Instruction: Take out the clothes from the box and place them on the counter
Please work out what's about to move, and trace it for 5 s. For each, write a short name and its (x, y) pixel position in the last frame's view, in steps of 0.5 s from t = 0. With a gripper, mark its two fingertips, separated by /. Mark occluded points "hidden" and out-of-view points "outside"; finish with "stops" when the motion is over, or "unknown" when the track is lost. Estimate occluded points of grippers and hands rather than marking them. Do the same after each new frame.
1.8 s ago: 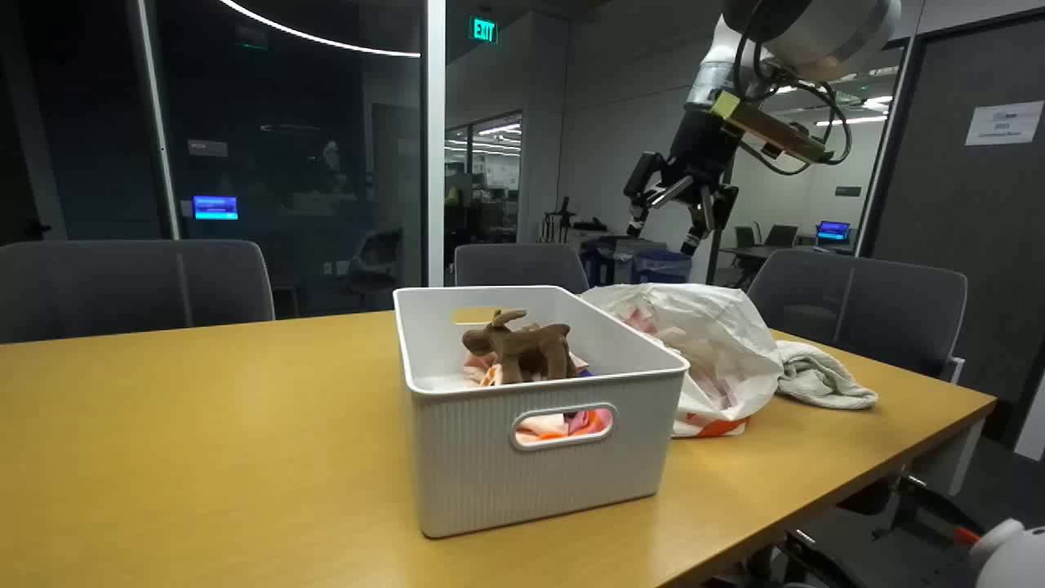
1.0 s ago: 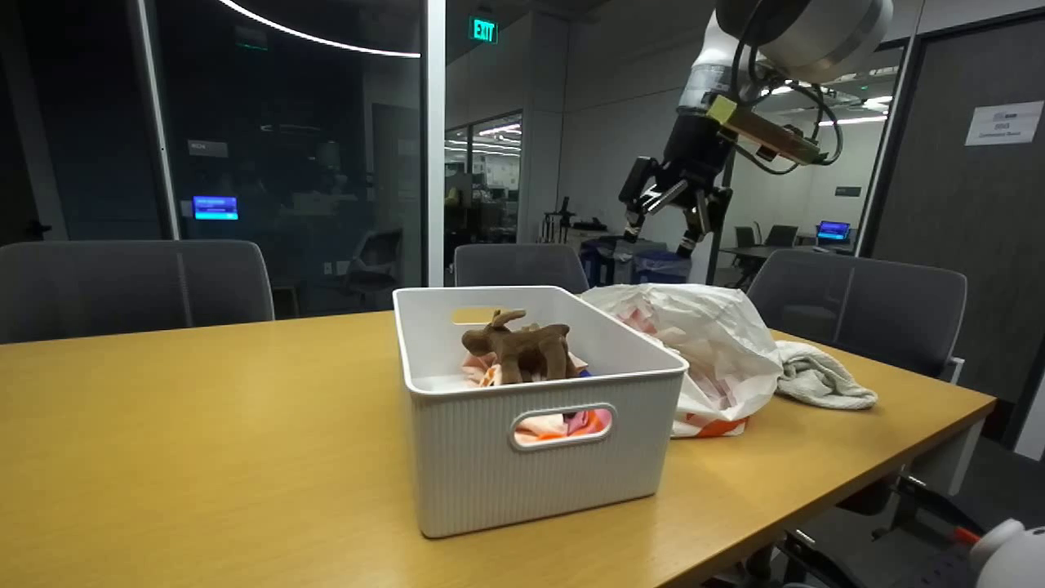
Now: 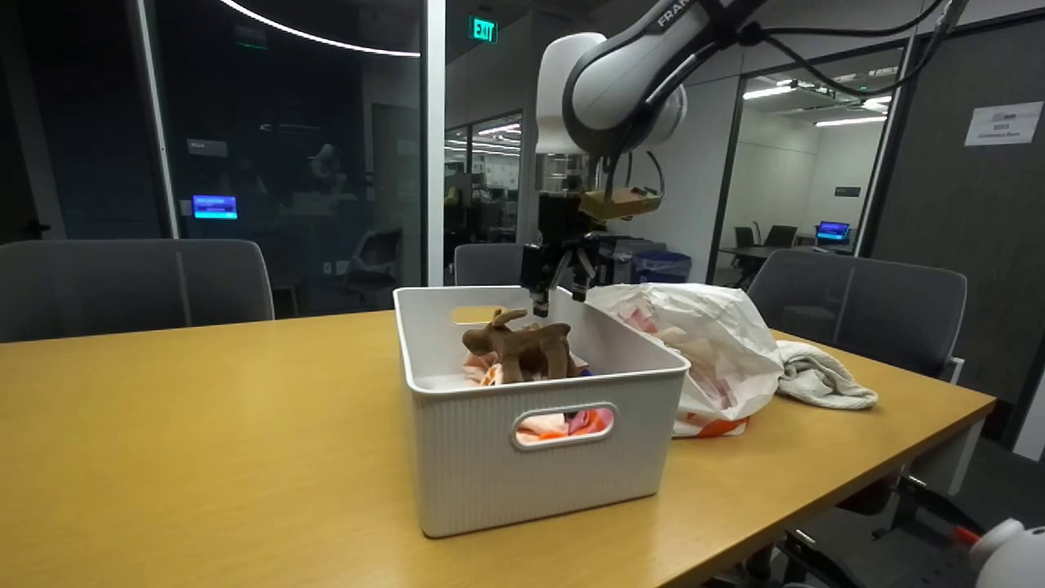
brown plush moose: (522, 354) (522, 354) (520, 356) (509, 315) (525, 246) (542, 246) (557, 308) (567, 364) stops
peach printed shirt: (526, 389) (526, 389) (526, 390) (524, 368) (532, 341) (534, 341) (530, 361) (522, 377) stops
gripper: (580, 300)/(545, 316) (567, 331)/(529, 345) (558, 359)/(536, 367) (531, 322)/(524, 325) (550, 221)/(544, 224) (558, 233)/(550, 232) (593, 283)/(559, 276) (604, 327)/(560, 323) (616, 352)/(578, 357) (609, 359)/(591, 364) (603, 357)/(600, 358)

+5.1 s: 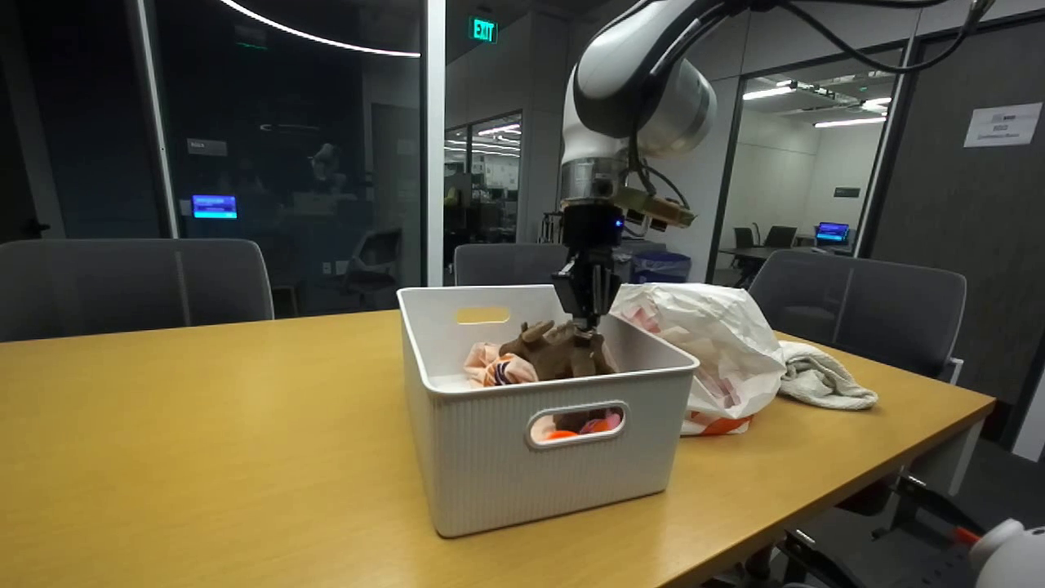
brown plush moose: (562, 356) (537, 269) (599, 258) (667, 252) (719, 257) (727, 291) (725, 313) (716, 322) (712, 351) stops
gripper: (589, 348)/(587, 348) (557, 250)/(555, 251) (592, 198)/(590, 199) (675, 199)/(673, 200) (739, 248)/(736, 249) (756, 282)/(754, 283) (740, 290)/(738, 292) (738, 304)/(736, 306) (729, 295)/(717, 311) (699, 275)/(671, 302) (615, 281)/(586, 297)

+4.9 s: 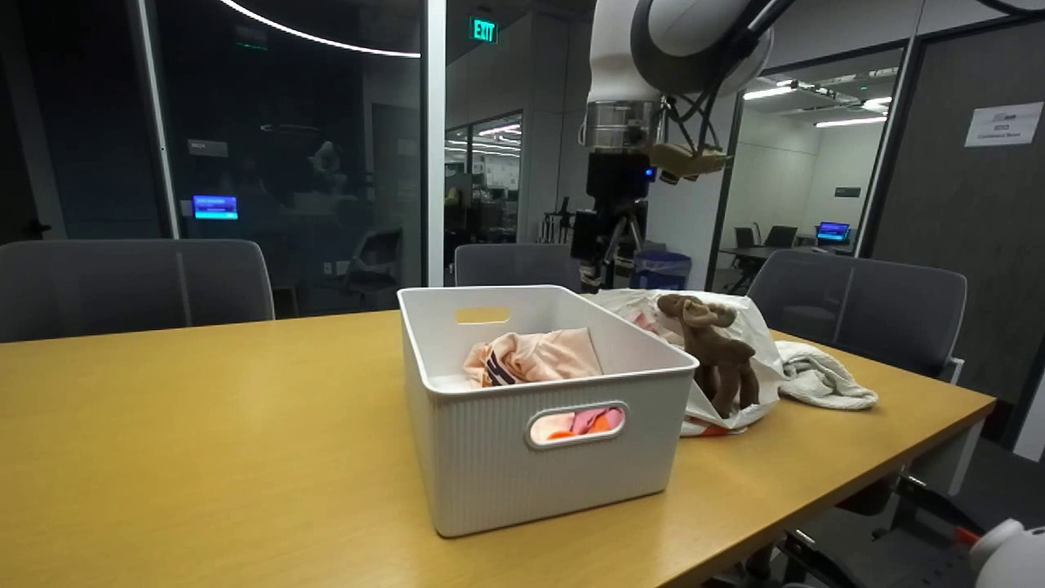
peach printed shirt: (532, 369) (532, 369) (532, 369) (532, 369) (532, 369) (530, 365) (528, 361) (514, 333) (503, 274) (548, 204) (612, 152)
gripper: (622, 276)/(592, 293) (589, 316)/(569, 332) (583, 328)/(563, 343) (559, 340)/(545, 360) (522, 346)/(515, 368) (517, 361)/(515, 376) (514, 358)/(514, 360) (498, 291)/(498, 293) (495, 200)/(495, 203) (526, 82)/(525, 87) (610, 58)/(608, 64)

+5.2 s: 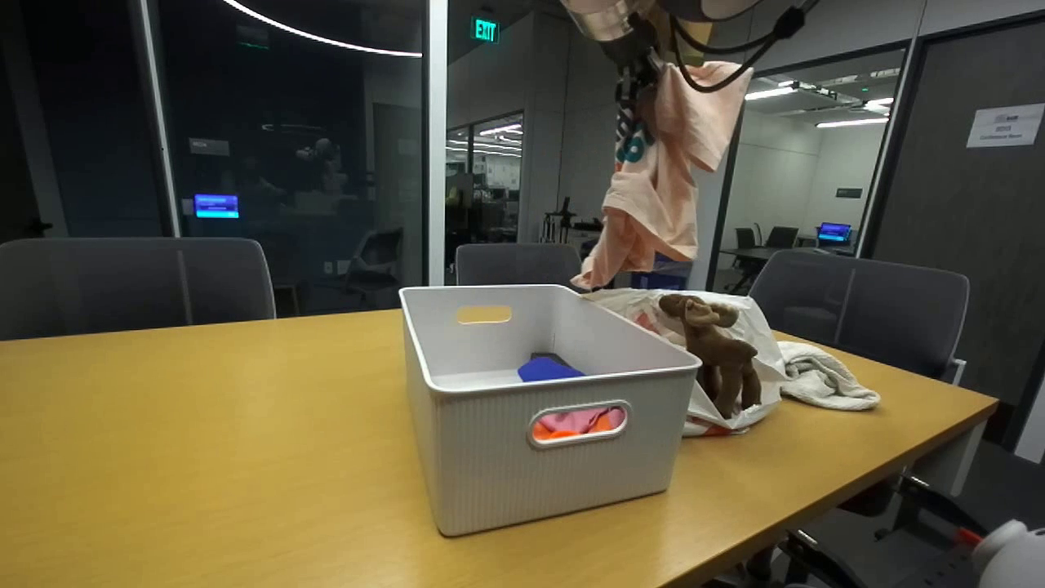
peach printed shirt: (660, 170) (725, 195) (727, 222) (704, 273) (695, 287) (690, 300) (685, 323) (681, 336) stops
gripper: (655, 76)/(653, 81) (713, 120)/(712, 125) (714, 135)/(713, 140) (690, 193)/(689, 198) (682, 215)/(682, 219) (676, 222)/(676, 225) (683, 271)/(683, 274) (680, 299)/(680, 302) (676, 288)/(670, 304) (663, 252)/(651, 284) (593, 264)/(574, 287)

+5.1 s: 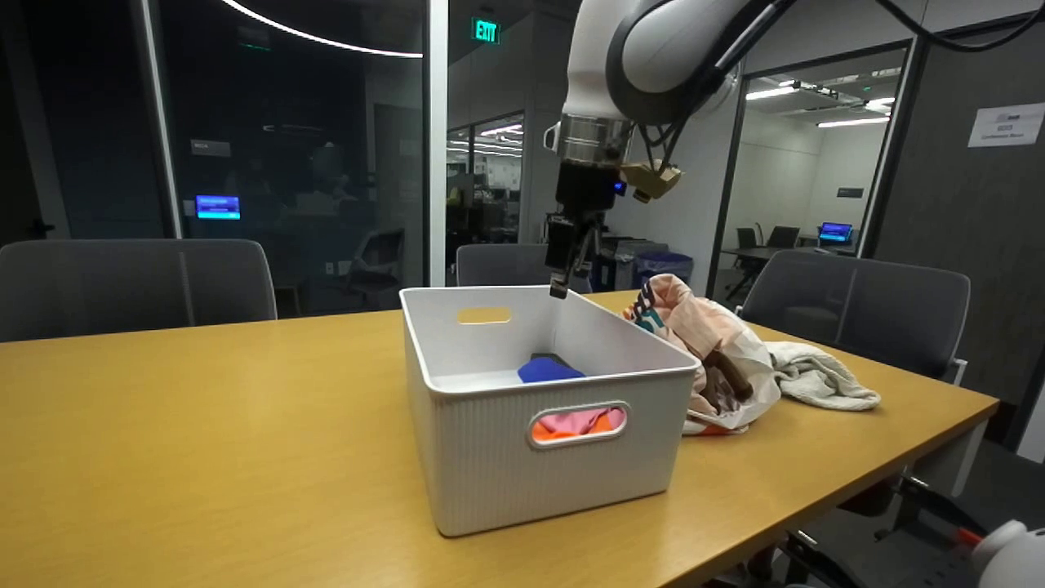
pink shirt with orange print: (573, 423) (574, 423) (576, 423) (580, 425) (580, 425) (566, 413) (534, 357) (527, 265) (559, 181) (638, 155) (691, 206)
gripper: (578, 277)/(558, 297) (574, 339)/(561, 359) (587, 379)/(575, 397) (613, 411)/(603, 429) (617, 426)/(612, 436) (587, 409)/(586, 411) (535, 314)/(535, 317) (542, 185)/(542, 188) (567, 104)/(566, 109) (659, 89)/(657, 94) (711, 152)/(707, 157)

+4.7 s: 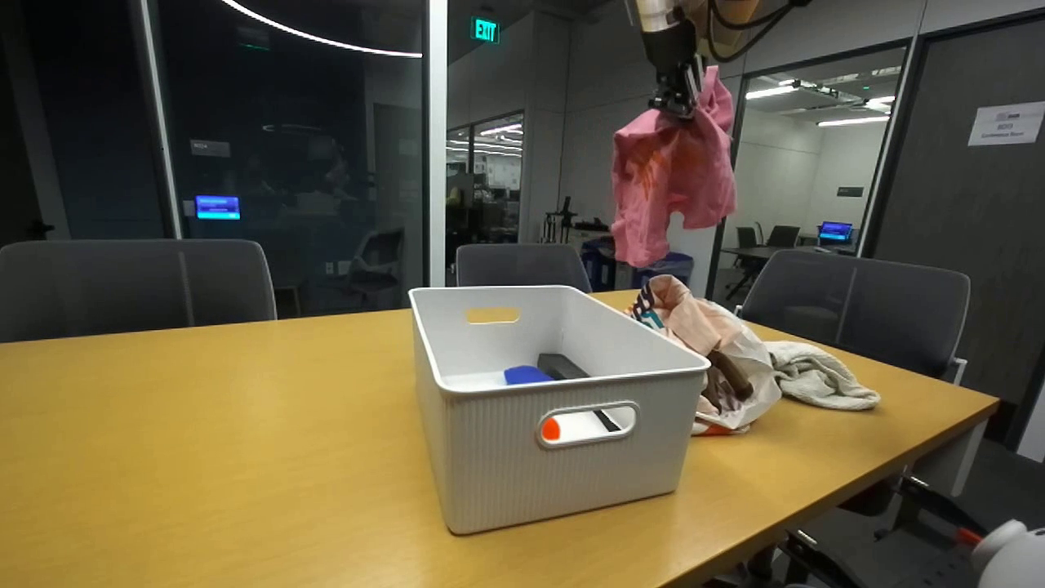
peach printed shirt: (676, 332) (678, 337) (678, 345) (678, 350) (678, 353) (678, 354) (678, 354) (678, 354) hidden hidden hidden
pink shirt with orange print: (671, 168) (705, 237) (705, 291) (690, 323) (696, 338) (695, 350) stops
gripper: (690, 113)/(687, 118) (725, 185)/(721, 189) (716, 245)/(713, 249) (695, 291)/(692, 294) (710, 324)/(706, 327) (708, 352)/(704, 354) (719, 356)/(716, 357) (716, 350)/(706, 354) (706, 325)/(685, 336) (703, 283)/(687, 308) (652, 255)/(628, 275)

